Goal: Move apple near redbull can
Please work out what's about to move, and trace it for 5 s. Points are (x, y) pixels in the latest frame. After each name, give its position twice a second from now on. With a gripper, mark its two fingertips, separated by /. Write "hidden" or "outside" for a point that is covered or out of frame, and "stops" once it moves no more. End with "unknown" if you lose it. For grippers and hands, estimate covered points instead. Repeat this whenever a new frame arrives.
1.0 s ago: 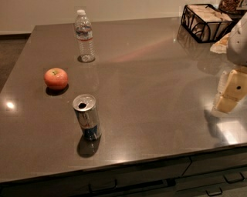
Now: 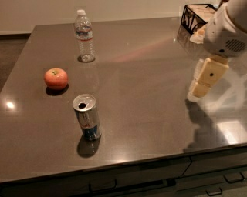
robot gripper: (192, 99)/(191, 40) (164, 87)/(167, 34) (141, 81)/(147, 33) (120, 78)/(128, 34) (102, 80)/(113, 38) (85, 87)/(95, 45) (71, 92)/(80, 52) (62, 94)/(71, 56) (54, 96)/(63, 58) (52, 96)/(59, 61) (52, 91)/(58, 67)

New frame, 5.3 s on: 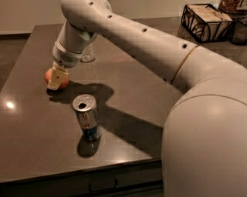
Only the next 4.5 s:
red apple: (57, 79) (68, 73) (82, 71) (96, 75) (102, 82) (105, 90) (108, 98) (106, 104) (103, 108) (101, 110)
robot gripper: (52, 88)/(56, 70) (64, 83)/(67, 65) (80, 82)/(78, 62) (96, 87)/(88, 65) (105, 94)/(92, 72) (110, 103)/(93, 80) (115, 112)/(95, 88) (113, 117)/(93, 94) (112, 121)/(91, 98) (111, 122)/(90, 99)

